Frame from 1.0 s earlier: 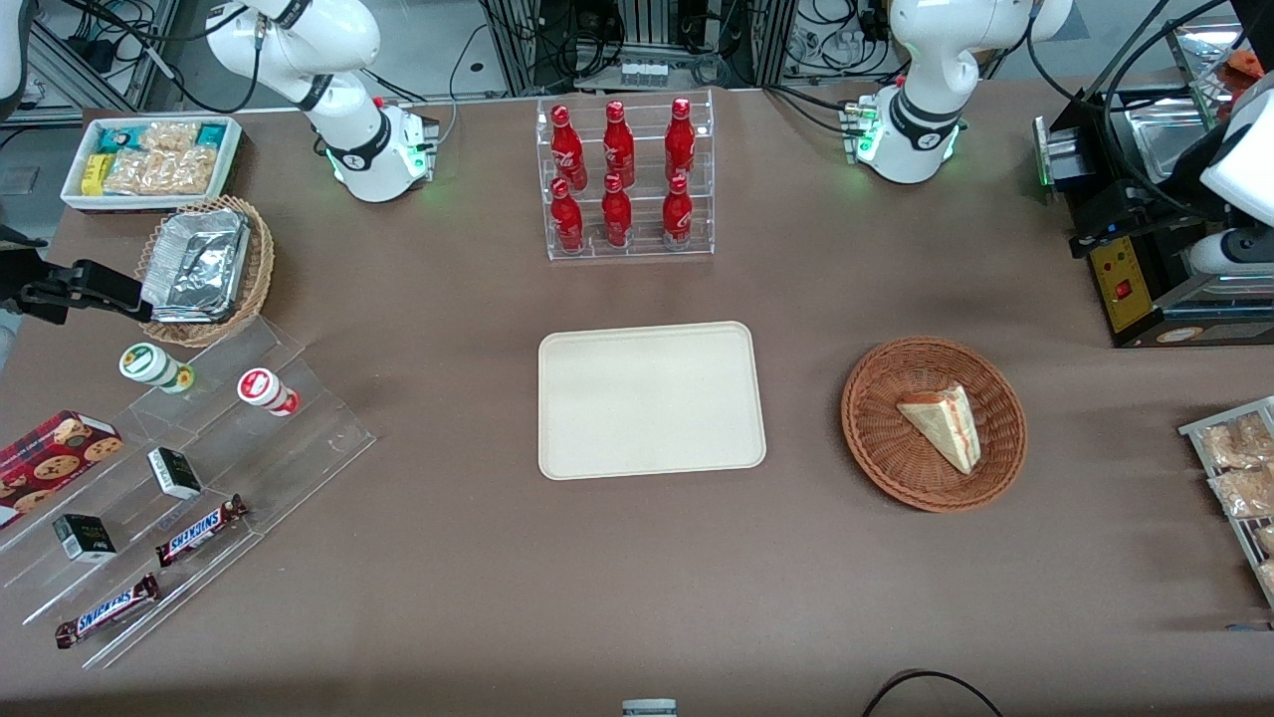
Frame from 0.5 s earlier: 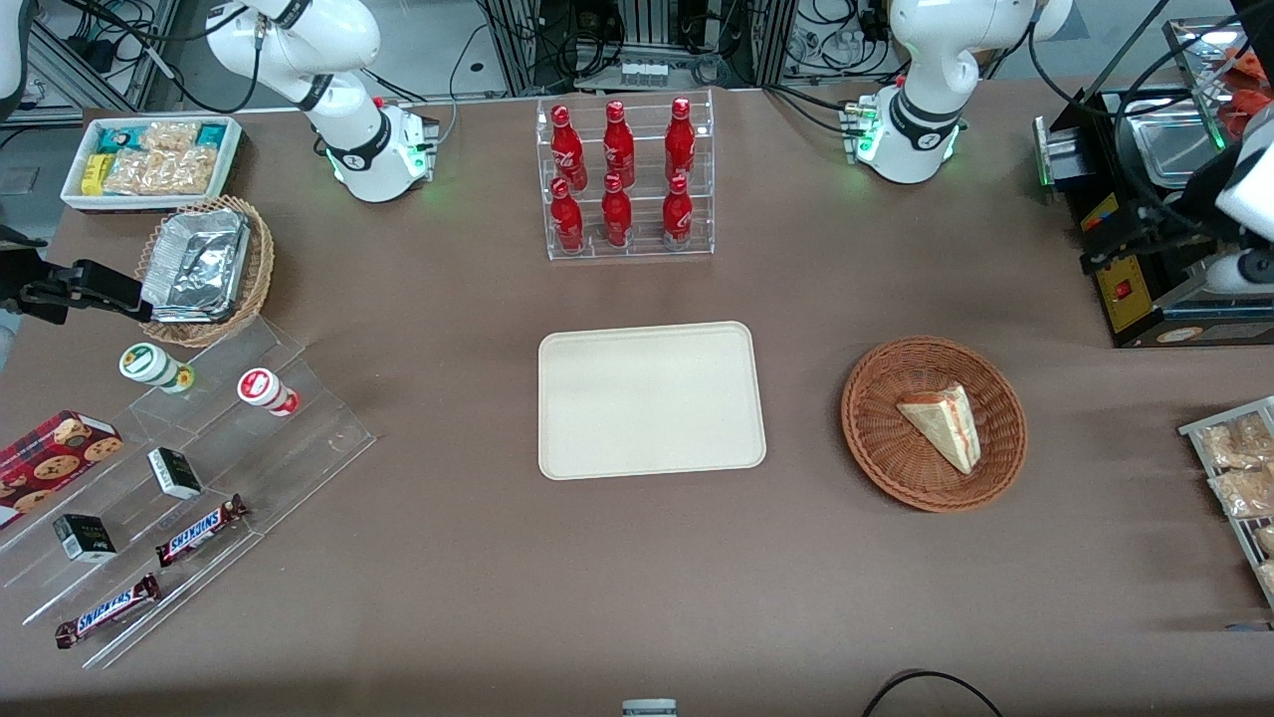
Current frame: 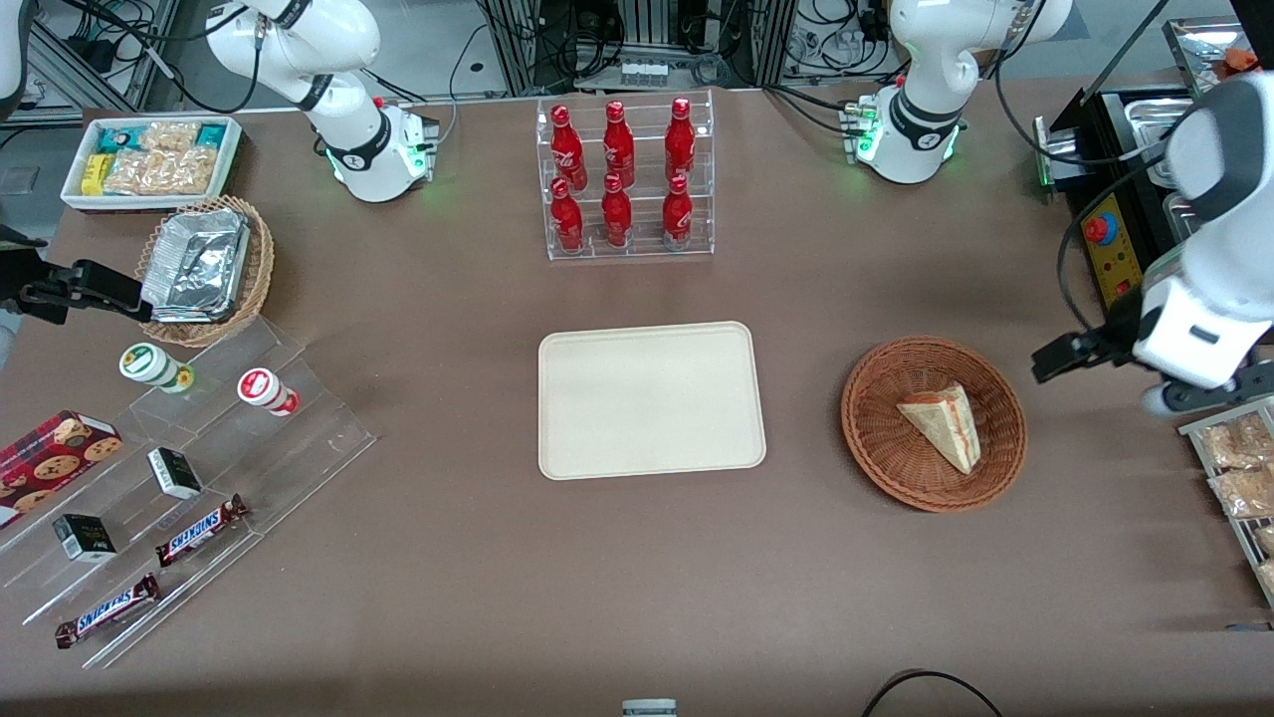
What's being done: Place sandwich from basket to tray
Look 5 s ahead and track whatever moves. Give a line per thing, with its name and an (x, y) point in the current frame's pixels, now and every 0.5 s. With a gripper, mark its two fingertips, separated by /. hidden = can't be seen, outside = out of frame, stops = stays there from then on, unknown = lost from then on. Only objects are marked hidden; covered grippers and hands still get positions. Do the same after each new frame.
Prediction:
triangular sandwich: (946, 424) (946, 424) (946, 424) (946, 424) (946, 426) (946, 421) (947, 401) (824, 390) (710, 391) (669, 395) (657, 396)
gripper: (1040, 375)/(1109, 359) (971, 417)/(1021, 391) (941, 406)/(986, 380) (933, 418)/(973, 389) (928, 427)/(960, 402) (942, 422)/(954, 412) (972, 381)/(982, 375) (802, 357)/(814, 354) (688, 362)/(699, 360) (653, 375)/(663, 373) (648, 379)/(657, 378)

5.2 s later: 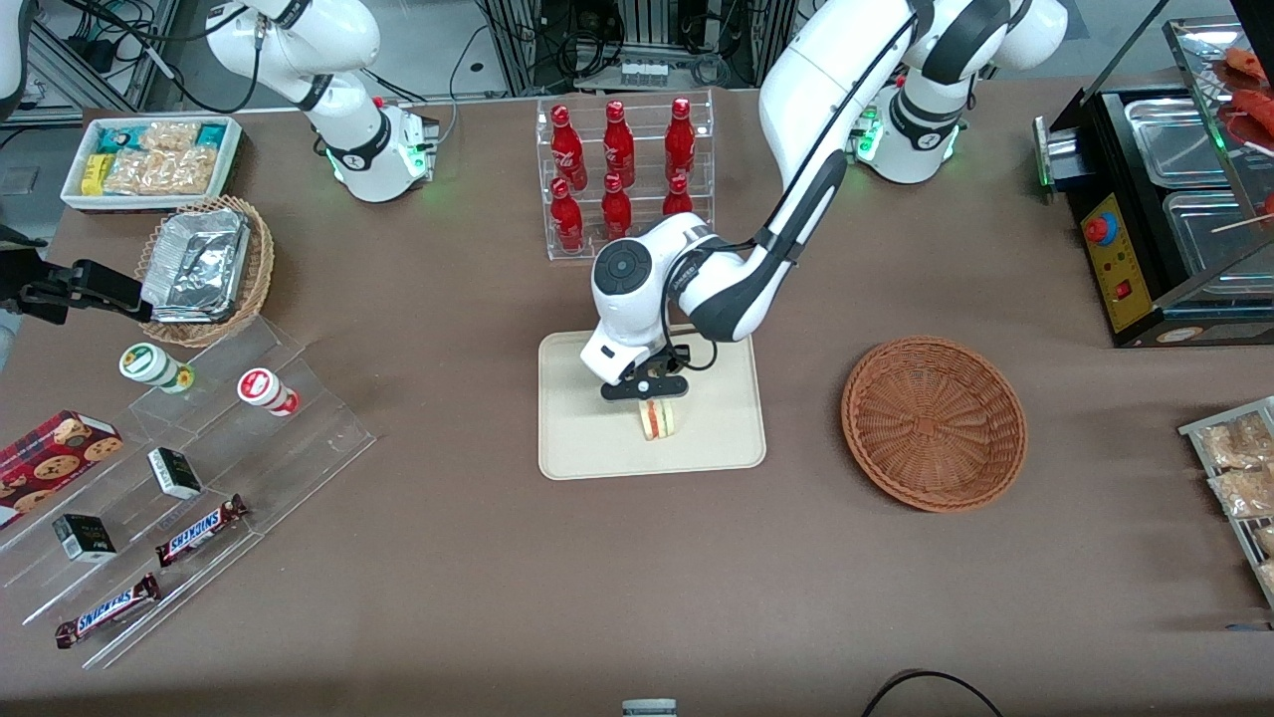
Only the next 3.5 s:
gripper: (643, 380)/(659, 378) (627, 385)/(682, 374) (738, 388)/(800, 362) (892, 341)/(964, 320) (996, 310)/(1072, 299) (1047, 306)/(1127, 299) (1078, 324)/(1158, 316) (1082, 325)/(1165, 320)

